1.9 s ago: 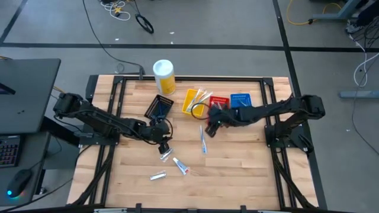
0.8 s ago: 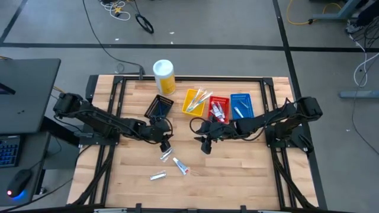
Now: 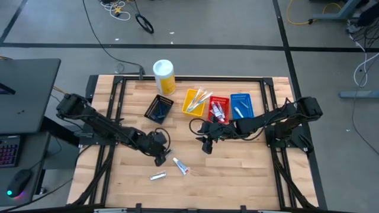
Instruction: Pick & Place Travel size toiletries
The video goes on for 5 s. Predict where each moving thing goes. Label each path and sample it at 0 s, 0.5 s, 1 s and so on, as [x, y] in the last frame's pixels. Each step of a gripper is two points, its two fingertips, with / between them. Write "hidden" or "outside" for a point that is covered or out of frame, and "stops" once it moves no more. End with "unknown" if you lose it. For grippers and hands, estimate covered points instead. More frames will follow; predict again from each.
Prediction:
robot's left gripper: [166, 149]/[168, 153] [168, 148]/[169, 153] [169, 146]/[171, 154] [170, 147]/[170, 149] [187, 137]/[188, 139] [195, 129]/[196, 131] [195, 129]/[195, 131] [194, 127]/[195, 130] [191, 124]/[193, 128] stops
robot's right gripper: [196, 139]/[198, 132] [196, 139]/[198, 132] [196, 139]/[198, 132] [196, 139]/[198, 132] [194, 141]/[196, 135] [190, 137]/[191, 131] [191, 132]/[192, 130] [192, 132]/[192, 130] [209, 125]/[211, 124] [237, 102]/[239, 101] [240, 107]/[244, 105]

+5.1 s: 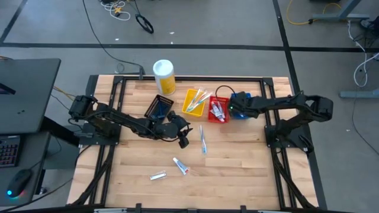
robot's left gripper: [190, 124]/[192, 128] [190, 124]/[192, 129] [190, 124]/[192, 128] [190, 124]/[193, 129] [190, 124]/[193, 128] [190, 123]/[192, 128] [190, 124]/[192, 129] [190, 124]/[193, 129] [193, 137]/[192, 142] [191, 141]/[189, 148] [192, 140]/[191, 145]
robot's right gripper: [239, 105]/[243, 103] [213, 103]/[218, 100] [206, 119]/[209, 115] [204, 138]/[206, 135] [198, 137]/[202, 135] [198, 133]/[201, 131] [208, 134]/[212, 132] [209, 133]/[210, 132] [197, 142]/[197, 141] stops

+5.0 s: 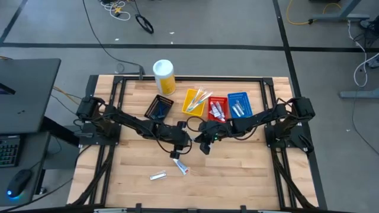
wrapped blue toothbrush: [201, 137] [199, 138] [198, 137] [192, 135] [193, 122] [196, 107] [198, 99] stops
robot's left gripper: [192, 140]/[191, 145] [194, 138]/[192, 144] [193, 141]/[192, 143] [185, 139]/[185, 140] [194, 107]/[194, 108] [198, 102]/[198, 102] [194, 103]/[195, 104] [194, 103]/[196, 105] [200, 98]/[203, 102] [182, 101]/[185, 105] [168, 116]/[170, 120]
robot's right gripper: [195, 142]/[195, 141] [193, 143]/[194, 142] [193, 142]/[193, 141] [201, 133]/[202, 131] [222, 106]/[224, 104] [223, 104]/[225, 102] [223, 104]/[224, 102] [222, 104]/[224, 102] [222, 104]/[224, 102] [214, 113]/[216, 110] [189, 119]/[190, 115]

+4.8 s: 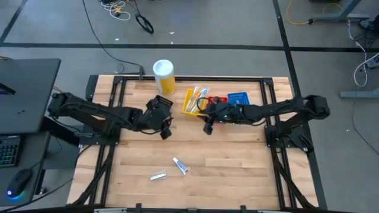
small toothpaste tube: [181, 166] [181, 166] [181, 166] [181, 166] [180, 166] [180, 165] [182, 164] [187, 159] [199, 140] [211, 121] hidden
robot's left gripper: [172, 112]/[174, 116] [166, 114]/[168, 118] [165, 110]/[167, 113] [165, 109]/[167, 113] [165, 113]/[168, 117] stops
robot's right gripper: [198, 116]/[200, 112] [184, 141]/[184, 136] [180, 155]/[180, 148] [176, 166]/[177, 160] [178, 165]/[180, 159] [175, 164]/[177, 158] [179, 164]/[181, 157] [185, 159]/[185, 156] [212, 116]/[213, 113] [214, 107]/[216, 105] [210, 110]/[214, 106]

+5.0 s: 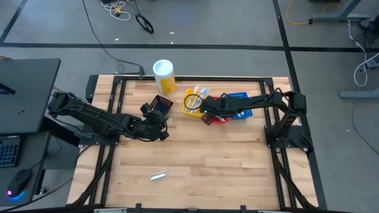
robot's left gripper: [166, 113]/[168, 117] [169, 139]/[170, 142] [167, 174]/[166, 178] [161, 177]/[162, 184] [161, 179]/[161, 185] [155, 172]/[155, 179] [156, 169]/[156, 176] [172, 155]/[172, 157] [186, 141]/[187, 144] [189, 136]/[189, 138] [189, 134]/[189, 137]
robot's right gripper: [210, 110]/[214, 106] [198, 124]/[201, 119] [193, 133]/[195, 127] [193, 146]/[195, 139] [194, 146]/[195, 139] [194, 146]/[195, 139] [190, 151]/[191, 144] [187, 157]/[186, 148] [189, 143]/[190, 134] [191, 138]/[192, 132] [192, 137]/[192, 134]

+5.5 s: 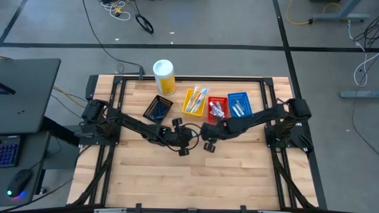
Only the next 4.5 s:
robot's left gripper: [190, 132]/[192, 138] [191, 131]/[192, 137] [191, 131]/[192, 137] [184, 123]/[185, 128] [143, 101]/[146, 104] [145, 115]/[145, 117] [140, 111]/[140, 114] [146, 119]/[146, 122] [147, 121]/[147, 124] [148, 127]/[148, 131]
robot's right gripper: [205, 137]/[206, 134] [237, 108]/[239, 106] [239, 107]/[241, 105] [233, 105]/[237, 102] [225, 119]/[226, 117] [227, 136]/[227, 136] [237, 130]/[236, 129] [241, 129]/[241, 128] [243, 129]/[243, 128] [240, 134]/[239, 133]

